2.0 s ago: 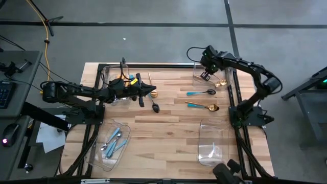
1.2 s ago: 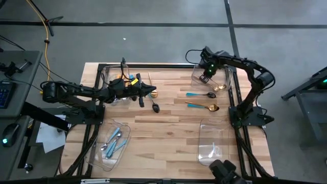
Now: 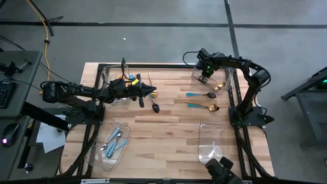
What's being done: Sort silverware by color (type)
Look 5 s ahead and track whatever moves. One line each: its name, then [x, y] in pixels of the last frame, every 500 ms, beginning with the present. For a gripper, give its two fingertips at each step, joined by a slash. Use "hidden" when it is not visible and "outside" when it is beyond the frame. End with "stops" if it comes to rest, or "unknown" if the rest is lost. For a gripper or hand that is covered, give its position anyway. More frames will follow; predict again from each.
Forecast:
robot's right gripper: [205, 76]/[206, 76] [205, 76]/[206, 75] [205, 78]/[206, 75] [207, 67]/[209, 64] [206, 65]/[208, 61] [187, 81]/[187, 77] [179, 93]/[179, 88] [178, 94]/[179, 89] [178, 94]/[178, 89] [177, 91]/[177, 91] [177, 91]/[177, 91]

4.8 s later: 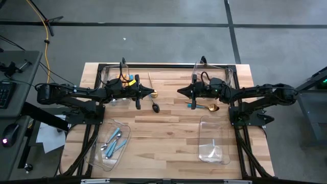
black spoon with blue handle: [152, 101] [152, 101] [152, 101] [152, 101] [152, 101] [152, 101] [152, 101] [151, 101] [148, 102] [145, 103] [145, 103]
robot's left gripper: [155, 91]/[155, 91] [154, 89]/[155, 92] [154, 85]/[155, 92] [149, 73]/[153, 78] [149, 71]/[155, 73] [150, 78]/[155, 80] [148, 79]/[154, 80] [148, 80]/[153, 81] [148, 81]/[151, 81] stops

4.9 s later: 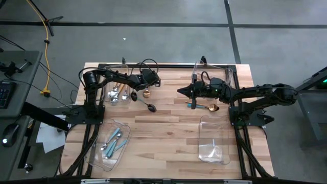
gold spoon: [149, 86] [149, 86] [149, 86] [149, 86] [149, 85] [147, 79] [144, 77] [139, 88] [138, 93] stops
robot's left gripper: [150, 81]/[150, 81] [150, 81]/[150, 81] [150, 81]/[150, 81] [150, 81]/[150, 81] [150, 81]/[150, 81] [152, 70]/[152, 70] [147, 66]/[148, 66] [143, 87]/[143, 88] [142, 91]/[142, 91] stops

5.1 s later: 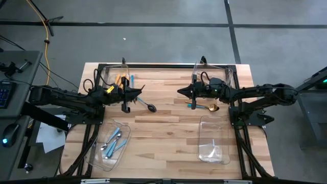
gold spoon: [138, 93] [138, 93] [138, 92] [148, 92] [158, 93] [162, 93] [162, 94] [162, 94] [162, 94] [162, 95] [166, 94]
robot's left gripper: [142, 90]/[142, 91] [142, 90]/[142, 91] [142, 90]/[142, 90] [152, 88]/[152, 89] [165, 91]/[165, 91] [166, 90]/[166, 91] [166, 91]/[166, 91] [166, 91]/[166, 92] [166, 91]/[166, 92] [166, 89]/[166, 94] [164, 89]/[164, 95]
robot's right gripper: [177, 91]/[177, 91] [177, 91]/[177, 91] [177, 91]/[177, 91] [173, 91]/[173, 91] [166, 96]/[166, 95] [162, 99]/[162, 91] [160, 99]/[160, 93] [160, 95]/[160, 95] stops

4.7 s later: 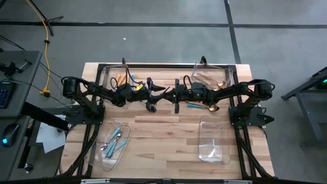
gold spoon: [162, 95] [169, 93] [176, 91] [183, 88] [195, 81] [206, 74] [212, 74] [212, 76] [212, 79] [213, 81] [212, 82]
robot's left gripper: [166, 89]/[166, 95] [159, 88]/[159, 95] [146, 85]/[146, 92] [142, 85]/[143, 92] stops
robot's right gripper: [160, 96]/[160, 96] [162, 93]/[162, 93] [170, 91]/[170, 91] [182, 88]/[182, 88] [187, 78]/[187, 78] [203, 69]/[203, 69] [207, 68]/[207, 68] [209, 73]/[209, 73] [211, 77]/[211, 77] [212, 83]/[213, 83] [211, 83]/[211, 83]

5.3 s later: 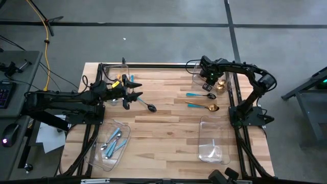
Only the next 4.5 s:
robot's right gripper: [210, 84]/[211, 83] [210, 85]/[212, 82] [213, 84]/[215, 79] [197, 83]/[198, 79] [190, 89]/[190, 83] [186, 90]/[187, 85] [186, 90]/[187, 85] [186, 91]/[187, 85] [188, 93]/[190, 89] [196, 103]/[199, 98]

